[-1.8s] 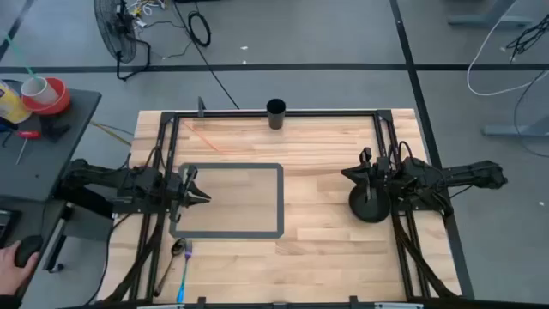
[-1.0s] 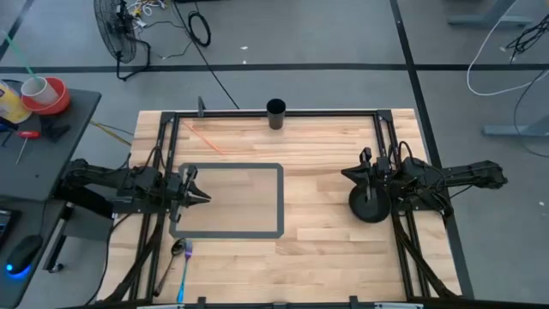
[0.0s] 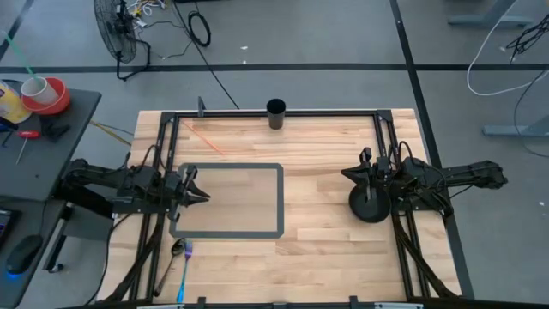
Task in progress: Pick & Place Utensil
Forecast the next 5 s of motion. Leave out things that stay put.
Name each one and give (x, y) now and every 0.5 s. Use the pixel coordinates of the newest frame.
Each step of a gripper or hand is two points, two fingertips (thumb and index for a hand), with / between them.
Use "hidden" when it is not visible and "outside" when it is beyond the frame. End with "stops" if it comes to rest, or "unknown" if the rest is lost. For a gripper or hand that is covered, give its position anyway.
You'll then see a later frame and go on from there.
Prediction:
black bowl: (370, 203) (370, 203) (370, 203) (370, 203) (370, 203) (370, 203) (370, 203) (361, 199) (346, 193) (327, 190) (292, 193)
robot's right gripper: (341, 172)/(341, 171) (341, 171)/(341, 170) (344, 168)/(344, 168) (325, 187)/(325, 187) (343, 203)/(343, 202) (350, 205)/(358, 201) (344, 209)/(350, 206) (349, 212)/(353, 210) (347, 210)/(347, 209) (311, 206)/(311, 206) (272, 209)/(272, 209)

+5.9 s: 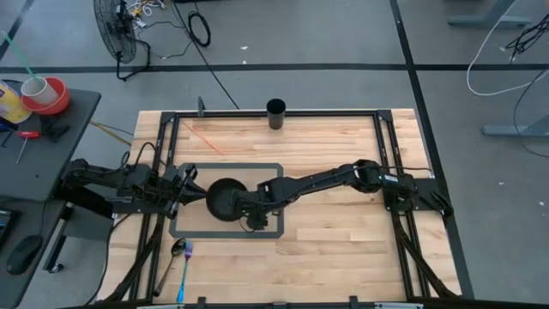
robot's right gripper: (248, 202)/(247, 202) (251, 202)/(251, 202) (250, 202)/(249, 202) (249, 201)/(248, 200) (246, 204)/(243, 202) (244, 208)/(242, 207) stops

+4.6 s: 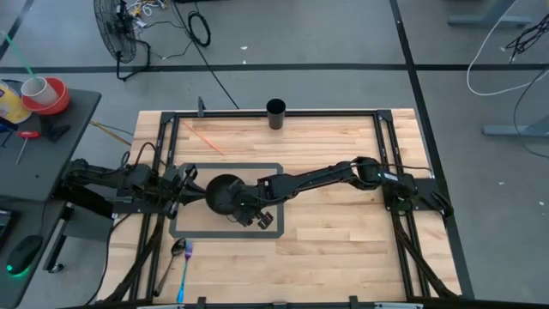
hand on the right: outside outside outside outside outside (320, 305)/(324, 300) (317, 298)/(323, 293) (314, 292)/(321, 287) (317, 293)/(324, 287) (319, 295)/(328, 287) (315, 288)/(321, 282)
robot's right gripper: (240, 211)/(239, 209) (240, 210)/(237, 207) (238, 216)/(232, 208) (237, 200)/(233, 186) (264, 156)/(269, 135) (272, 118)/(289, 106) (276, 115)/(290, 103) (272, 114)/(286, 102) (269, 117)/(282, 103) (277, 122)/(289, 106) (274, 121)/(285, 107)

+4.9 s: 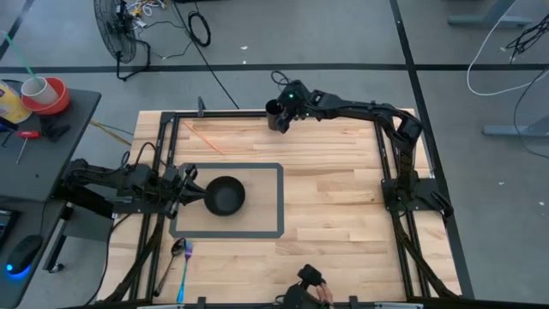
black cup: (274, 115) (272, 114) (270, 116) (269, 122) (265, 148) (267, 163) (268, 169) (265, 171) stops
hand on the right: (317, 288)/(323, 282) (307, 286)/(313, 279) (302, 287)/(308, 279) (300, 294)/(306, 286) outside outside outside outside outside outside outside
robot's right gripper: (274, 119)/(286, 105) (267, 117)/(278, 103) (262, 116)/(273, 102) (261, 119)/(270, 106) (253, 154)/(261, 138) (258, 165)/(270, 151) (257, 171)/(269, 158) (256, 173)/(266, 159) (255, 174)/(267, 157) (254, 176)/(266, 158) (257, 179)/(268, 160)

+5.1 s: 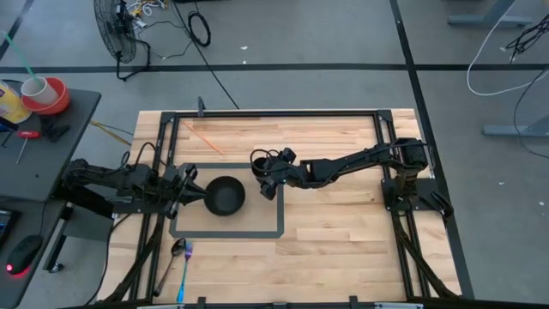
robot's left gripper: (209, 193)/(208, 196) (209, 193)/(208, 196) (209, 193)/(208, 196) (209, 193)/(208, 196) (209, 193)/(208, 196) (209, 193)/(208, 196) (208, 193)/(208, 195) (207, 194)/(206, 196) (217, 222)/(217, 222) (208, 260)/(208, 260) (190, 276)/(191, 277)
robot's right gripper: (257, 179)/(268, 160) (260, 183)/(271, 165) (264, 189)/(273, 170) (269, 188)/(278, 169) (274, 181)/(283, 162) (272, 181)/(280, 161) (271, 185)/(280, 166) (286, 195)/(295, 174) (289, 188)/(301, 168) stops

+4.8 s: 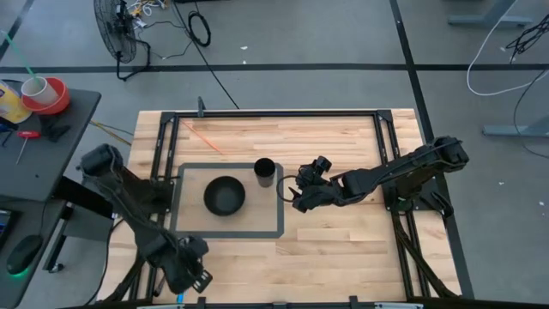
iridescent blue fork: (184, 272) (184, 272) (184, 272) (184, 272) (184, 269) (201, 254) (205, 236) (209, 218) (214, 200) stops
robot's left gripper: (200, 276)/(200, 276) (184, 273)/(190, 277) (182, 264)/(188, 268) (180, 268)/(185, 271) (190, 266)/(190, 266) (202, 252)/(202, 253) (208, 207)/(209, 209) (208, 198)/(208, 199) (211, 199)/(211, 200) (213, 201)/(214, 202) (215, 198)/(215, 202)
robot's right gripper: (289, 187)/(301, 166) (288, 187)/(301, 166) (287, 187)/(299, 167) (287, 187)/(299, 167) (288, 195)/(298, 173) (290, 203)/(300, 180) (302, 216)/(312, 194) stops

